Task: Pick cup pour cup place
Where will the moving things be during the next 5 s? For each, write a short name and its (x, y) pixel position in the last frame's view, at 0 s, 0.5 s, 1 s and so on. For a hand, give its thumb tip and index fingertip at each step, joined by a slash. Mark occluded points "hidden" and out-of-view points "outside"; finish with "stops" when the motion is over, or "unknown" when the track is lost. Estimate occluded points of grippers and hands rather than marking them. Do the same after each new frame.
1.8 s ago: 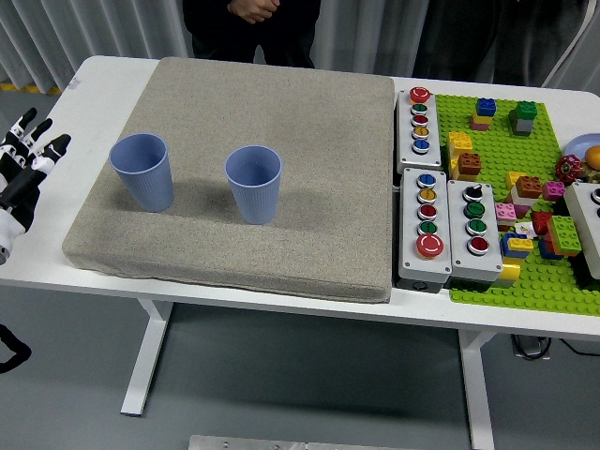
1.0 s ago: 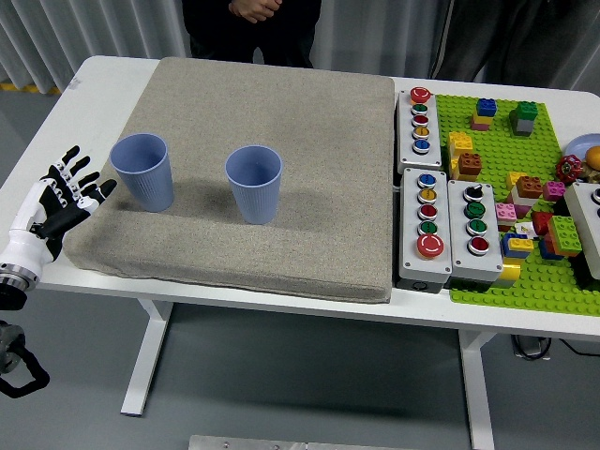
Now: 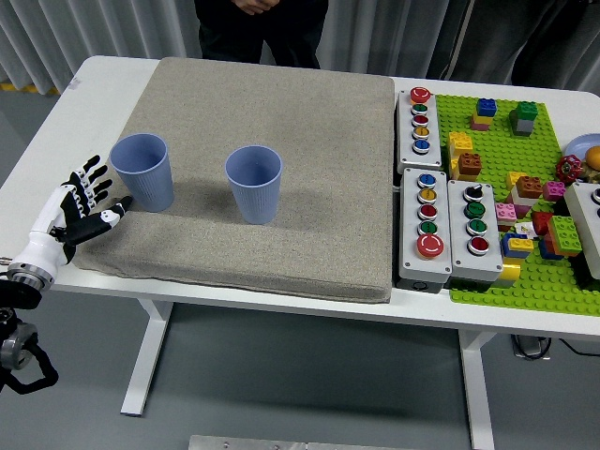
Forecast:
grey push-button box: (418, 131) (418, 131) (418, 131) (418, 131) (418, 131) (420, 112) (451, 71) (565, 8) hidden hidden hidden
left robot hand: (130, 198)/(98, 157) (140, 198)/(106, 155) (145, 191)/(109, 155) (148, 187)/(110, 154) (152, 185)/(112, 154) (154, 185)/(115, 155) (157, 187)/(118, 157) (162, 183)/(123, 157) (166, 182)/(125, 157) (167, 183)/(128, 159) (168, 185)/(131, 162)
human hand (plaid sleeve) on the right: outside outside outside (560, 8)/(548, 13) (488, 42)/(467, 49) (440, 56)/(416, 63) (461, 37)/(442, 41) (548, 2)/(535, 3) outside outside outside
human hand (black sleeve) on the left: (277, 0)/(274, 5) (277, 1)/(274, 7) (280, 1)/(278, 8) (282, 1)/(280, 8) (281, 2)/(279, 9) (281, 4)/(278, 11) (279, 8)/(275, 15) (266, 12)/(267, 17) (252, 14)/(255, 20) (233, 18)/(237, 23) (230, 24)/(232, 30)

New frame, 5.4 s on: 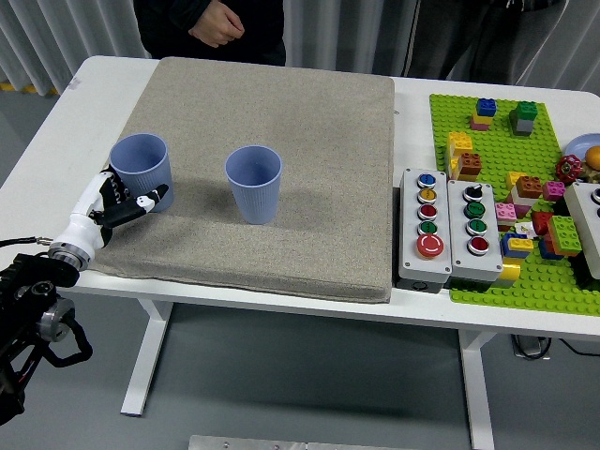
blue ribbed cup: (143, 172) (145, 172) (146, 172) (146, 172) (147, 173) (150, 172) (152, 161) (155, 140) (167, 126) (187, 117) (196, 113)
left robot hand: (167, 187)/(132, 163) (168, 185)/(134, 162) (169, 184)/(135, 162) (169, 184)/(136, 162) (170, 185)/(137, 162) (172, 182)/(138, 159) (176, 170)/(140, 146) (180, 155)/(145, 121) (189, 149)/(161, 103) (205, 147)/(183, 90) (211, 146)/(196, 83)
human hand (black sleeve) on the left: (242, 28)/(240, 36) (223, 33)/(225, 39) (216, 37)/(219, 42) (210, 39)/(214, 43) (206, 39)/(212, 43) (216, 30)/(221, 35) (230, 15)/(235, 20) (229, 17)/(234, 23) (226, 30)/(231, 43) (229, 33)/(234, 55) (240, 22)/(245, 43)

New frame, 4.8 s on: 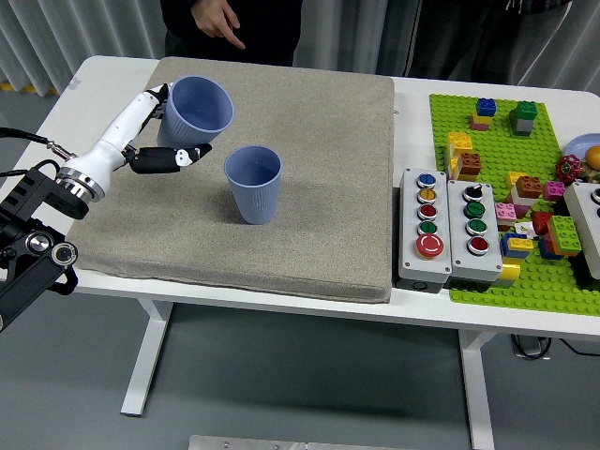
blue ribbed cup: (194, 114) (199, 111) (206, 112) (207, 119) (214, 124) (218, 122) (218, 120) (218, 123) (218, 126) (216, 123) (220, 120)
left robot hand: (210, 147)/(192, 85) (213, 145)/(201, 80) (217, 146)/(213, 79) (212, 151)/(219, 87) (212, 152)/(226, 91) (214, 148)/(232, 87) (212, 145)/(233, 85) (211, 147)/(233, 88) (208, 150)/(232, 92) (207, 146)/(230, 89) (209, 142)/(234, 84)
human hand (black sleeve) on the left: (238, 26)/(244, 48) (242, 17)/(248, 36) (251, 16)/(257, 34) (250, 25)/(257, 40) (247, 23)/(253, 39) (251, 18)/(258, 34) (256, 15)/(261, 31) (253, 15)/(259, 32) (247, 17)/(253, 34) stops

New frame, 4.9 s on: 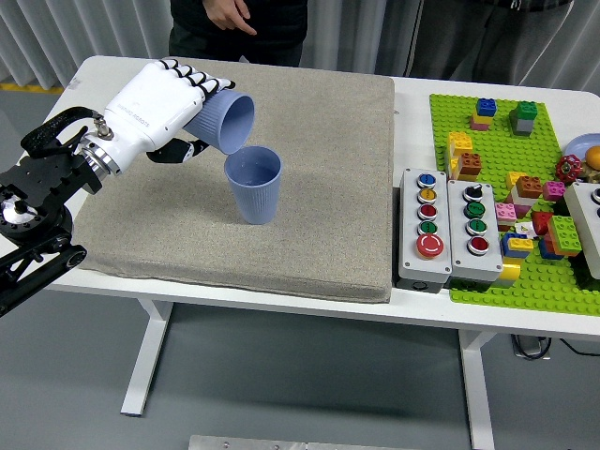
blue ribbed cup: (219, 120) (221, 118) (222, 117) (224, 117) (221, 115) (222, 121) (220, 108) (168, 53) (134, 88) (128, 135) (130, 160)
left robot hand: (208, 143)/(233, 84) (210, 140)/(235, 82) (211, 140)/(236, 81) (213, 141)/(239, 81) (210, 138)/(236, 80) (208, 143)/(237, 86) (209, 131)/(234, 71) (186, 88)/(172, 15) (159, 105)/(124, 67) (156, 142)/(114, 122) (157, 167)/(117, 149)
human hand (black sleeve) on the left: (248, 17)/(255, 34) (242, 19)/(248, 35) (228, 8)/(225, 15) outside outside outside outside outside outside outside outside
human hand (black sleeve) on the right: outside outside (232, 55)/(240, 61) (304, 65)/(310, 67) (291, 58)/(297, 61) (286, 60)/(293, 63) (279, 57)/(286, 60) (284, 53)/(291, 56) (293, 51)/(300, 53) outside outside

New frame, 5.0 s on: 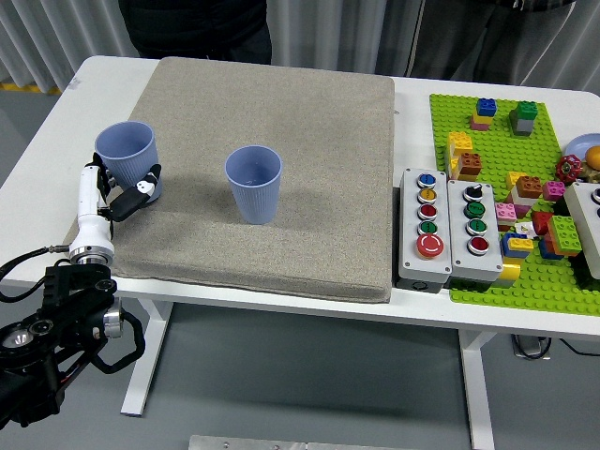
blue ribbed cup: (130, 160) (134, 173) (142, 175) (144, 177) (144, 177) (143, 178) (140, 179) (133, 182) (130, 184) stops
left robot hand: (157, 167)/(117, 149) (161, 179)/(121, 163) (170, 181)/(128, 165) (172, 181)/(131, 165) (174, 183)/(131, 166) (175, 189)/(124, 167) (168, 198)/(113, 168) (151, 208)/(99, 171) (146, 209)/(94, 169) (142, 208)/(89, 166) (132, 204)/(79, 160)

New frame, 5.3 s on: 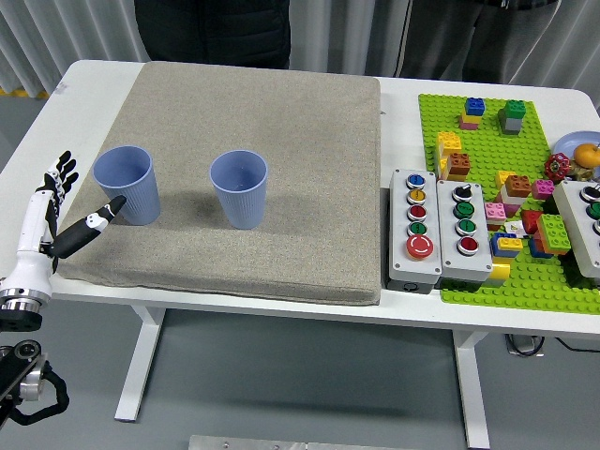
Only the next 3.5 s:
left robot hand: (124, 199)/(68, 153) (101, 145)/(37, 96) (34, 36)/(0, 5) outside outside outside outside outside

